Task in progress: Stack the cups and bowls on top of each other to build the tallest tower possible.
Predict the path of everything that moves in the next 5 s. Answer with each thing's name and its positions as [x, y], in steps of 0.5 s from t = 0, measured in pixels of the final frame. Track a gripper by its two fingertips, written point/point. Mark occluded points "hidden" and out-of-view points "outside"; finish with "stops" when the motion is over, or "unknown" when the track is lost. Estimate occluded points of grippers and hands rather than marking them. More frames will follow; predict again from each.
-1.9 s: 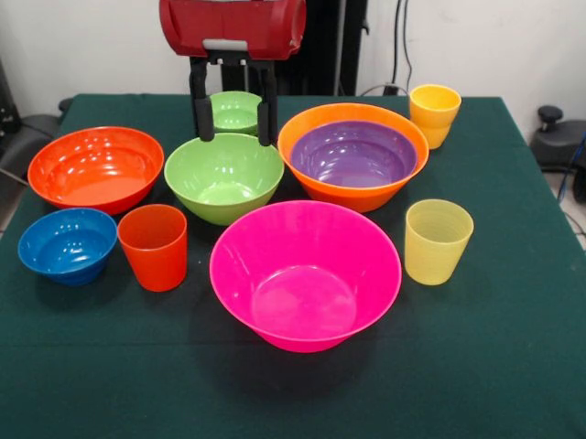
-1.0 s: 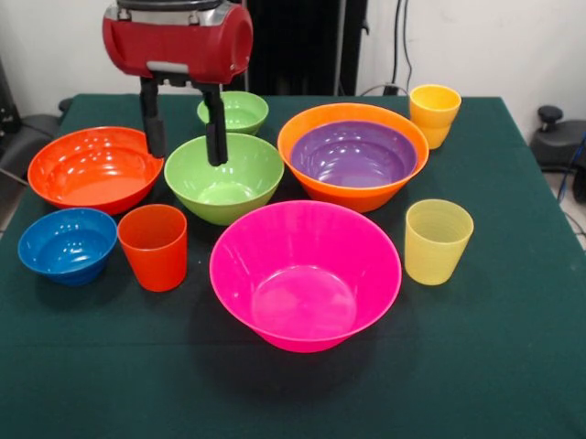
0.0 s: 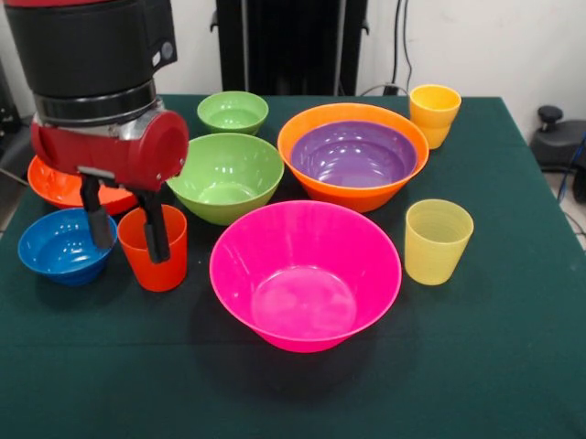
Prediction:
gripper: [156, 263]/[116, 253] [183, 289]/[140, 278] [217, 285]/[173, 275] [215, 268]/[168, 257] [197, 235]/[151, 224] [204, 234]/[160, 224] [216, 252]/[173, 242] [222, 251]/[179, 240] [200, 244]/[158, 231] [175, 248]/[133, 234] [171, 246]/[133, 233]

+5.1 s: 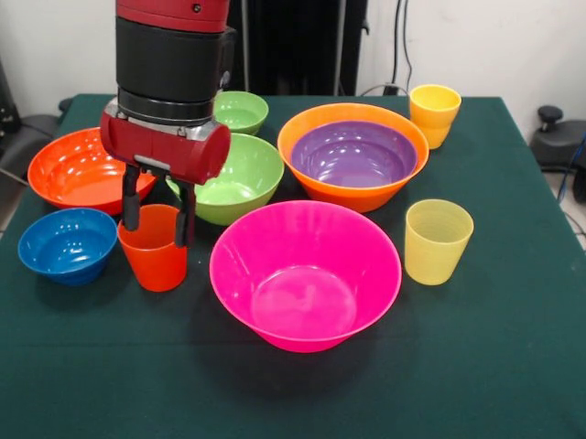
orange plastic cup: [153, 248] [153, 248] [153, 248] [153, 248] [152, 247] [152, 245] [155, 243] [159, 234] [161, 202] [161, 132] [188, 76]
large green bowl: [224, 178] [224, 178] [224, 178] [224, 178] [224, 178] [224, 178] [224, 178] [225, 175] [226, 166] stops
gripper: [181, 247]/[143, 234] [209, 257]/[174, 245] [207, 259]/[174, 245] [196, 255]/[166, 238] [177, 250]/[151, 233] [173, 251]/[149, 234] [189, 253]/[166, 238] [200, 250]/[191, 244] [183, 233]/[183, 233] [184, 153]/[184, 153] [205, 90]/[205, 90]

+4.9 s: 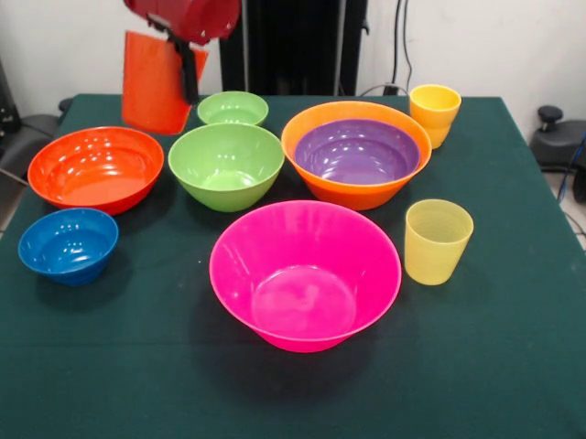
orange plastic cup: [162, 82] [253, 70] [367, 95] [417, 107] [409, 101] [370, 117] [356, 129] [357, 123] [355, 132] [352, 142] [353, 143]
gripper: [190, 99]/[190, 99] [282, 85]/[282, 85] [408, 107]/[408, 107] [455, 117]/[455, 117] [442, 114]/[442, 114] [401, 134]/[401, 134] [384, 147]/[384, 147] [384, 142]/[384, 142] [382, 148]/[382, 148] [377, 163]/[377, 163] [378, 162]/[378, 162]

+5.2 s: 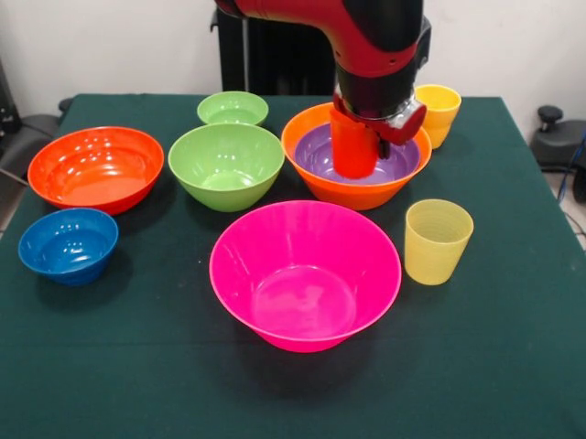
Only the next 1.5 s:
orange plastic cup: [355, 141] [358, 144] [351, 157] [353, 157]
gripper: [380, 158]/[380, 158] [383, 156]/[383, 156] [394, 178]/[370, 163] [400, 177]/[375, 163]

